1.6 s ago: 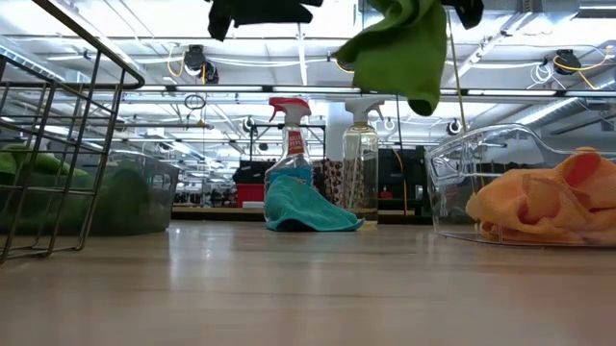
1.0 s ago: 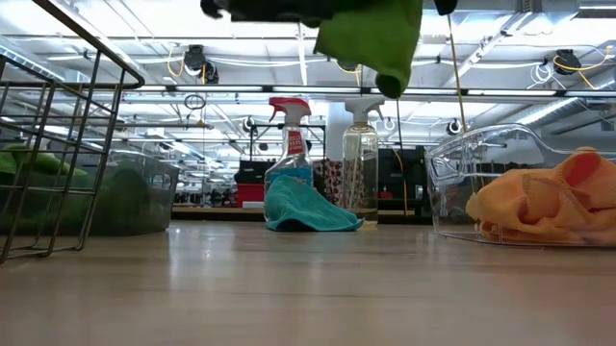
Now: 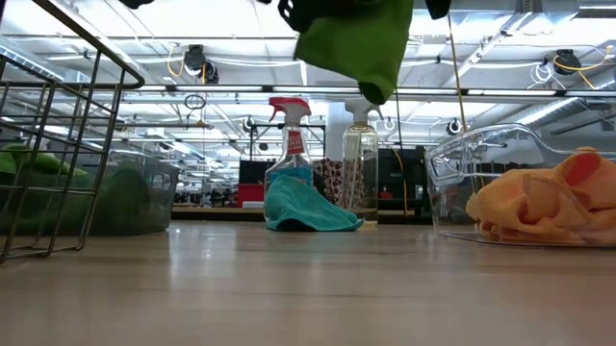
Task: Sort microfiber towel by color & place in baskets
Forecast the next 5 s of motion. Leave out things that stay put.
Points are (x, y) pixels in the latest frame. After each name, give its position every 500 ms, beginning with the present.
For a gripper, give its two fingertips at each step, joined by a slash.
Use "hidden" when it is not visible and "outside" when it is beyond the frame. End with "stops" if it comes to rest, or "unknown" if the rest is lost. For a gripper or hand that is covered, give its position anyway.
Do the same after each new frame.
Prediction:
green microfiber towel: (360, 37) (368, 41) (376, 44) (377, 52) (380, 54) (394, 46) (387, 41) (323, 19) (235, 22) (153, 45) (100, 73)
robot's left gripper: outside/(349, 2) outside outside (324, 1)/outside (339, 36)/(365, 22) (381, 22)/outside (403, 3)/(404, 1) outside outside (140, 5)/(140, 4) (92, 41)/(89, 40)
robot's right gripper: outside outside outside outside outside outside outside outside (402, 7)/(401, 23) (369, 28)/(371, 40) (360, 30)/(363, 43)

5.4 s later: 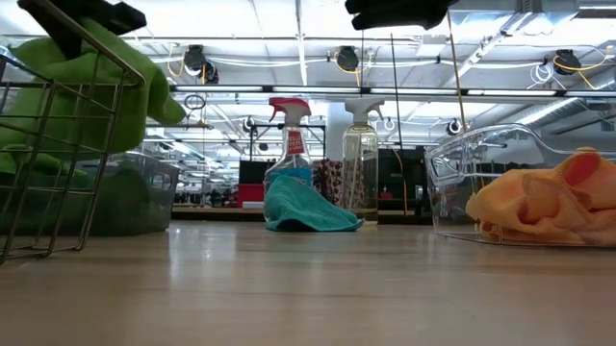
green microfiber towel: (92, 100) (98, 111) (103, 121) (105, 129) (107, 137) (108, 140) (109, 158) (109, 171) (110, 173) (113, 174) (115, 175)
robot's left gripper: (83, 70)/(81, 69) (69, 83)/(66, 82) (79, 114)/(76, 113) (88, 130)/(68, 128) (83, 101)/(57, 93) (142, 62)/(124, 49) (120, 143)/(117, 143) (113, 174)/(112, 174) (97, 213)/(96, 213) (136, 207)/(135, 207) (127, 153)/(118, 153)
robot's right gripper: (350, 10)/(355, 25) (350, 10)/(355, 26) (352, 14)/(356, 28) (353, 16)/(357, 30) (355, 20)/(359, 33) (356, 22)/(360, 35) (357, 24)/(361, 38) (357, 25)/(361, 38) (359, 29)/(363, 41) (362, 35)/(365, 46) (363, 37)/(366, 47)

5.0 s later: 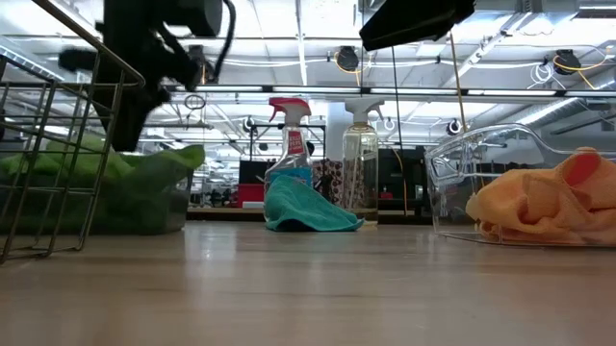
green microfiber towel: (115, 175) (115, 176) (116, 178) (119, 180) (118, 182) (116, 184) (115, 185) (115, 186) (116, 186) (122, 186) (128, 186)
clear plastic bin: (96, 193) (96, 193) (96, 193) (100, 194) (100, 194) (99, 194) (99, 194) (98, 194) (99, 194) (106, 195) (113, 195)
robot's left gripper: (127, 153)/(118, 153) (108, 125)/(103, 124) (71, 171)/(70, 171) (53, 198)/(53, 198) (74, 157)/(73, 157) (177, 154)/(177, 154) (165, 204)/(164, 204) (144, 160)/(144, 160) (65, 137)/(65, 137) (60, 187)/(60, 187) (83, 181)/(83, 181)
robot's right gripper: (363, 37)/(366, 47) (364, 39)/(367, 48) (363, 38)/(365, 48) (362, 38)/(365, 48) (364, 42)/(367, 52) (361, 38)/(365, 48) (364, 43)/(367, 53) (366, 46)/(369, 55) (364, 52)/(368, 59) (356, 60)/(362, 66) (316, 138)/(329, 139)

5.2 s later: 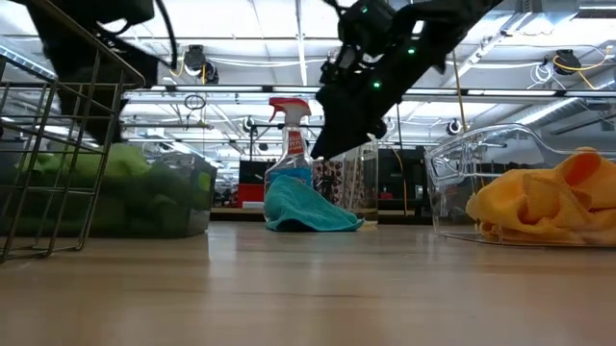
teal microfiber towel: (304, 208) (304, 208) (306, 208) (309, 207) (308, 185) (328, 134) (334, 103) (329, 90) (331, 81) (340, 72) (349, 74)
robot's left gripper: (117, 160)/(118, 160) (174, 127)/(175, 127) (171, 142)/(172, 142) (184, 128)/(184, 128) (198, 114)/(198, 113) (241, 31)/(245, 13) (280, 41)/(290, 1) (291, 28)/outside (307, 26)/outside (327, 45)/outside (352, 33)/(356, 13)
robot's right gripper: (313, 154)/(324, 155) (298, 183)/(312, 183) (300, 197)/(311, 195) (311, 200)/(311, 200) (302, 157)/(302, 157) (330, 56)/(330, 56) (336, 24)/(336, 24) outside outside outside outside

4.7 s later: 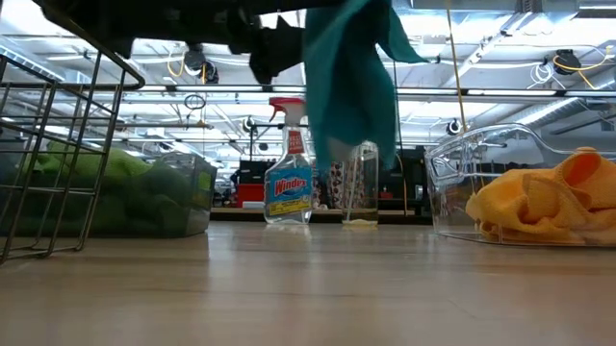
teal microfiber towel: (354, 69) (346, 77) (245, 43) hidden hidden hidden hidden hidden (2, 162) (6, 175) (12, 163)
robot's left gripper: (342, 40)/outside (346, 49)/(346, 47) (259, 4)/(259, 3) outside outside outside outside outside outside outside outside
robot's right gripper: outside outside outside/(361, 4) (371, 8)/(369, 22) (359, 11)/(359, 26) outside/(349, 1) outside outside outside/(353, 1) outside outside

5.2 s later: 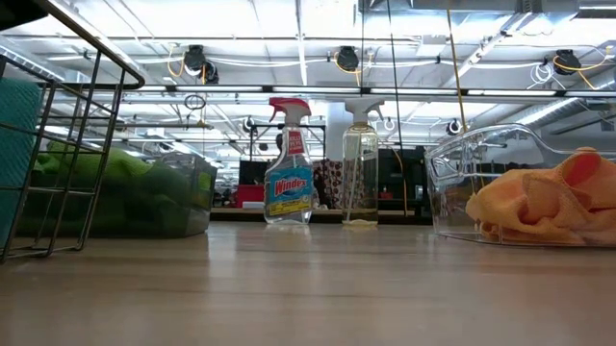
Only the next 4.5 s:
teal microfiber towel: (13, 159) (9, 172) (11, 182) (13, 188) stops
teal microfiber towel: hidden hidden hidden hidden hidden hidden hidden hidden (587, 202) (541, 102)

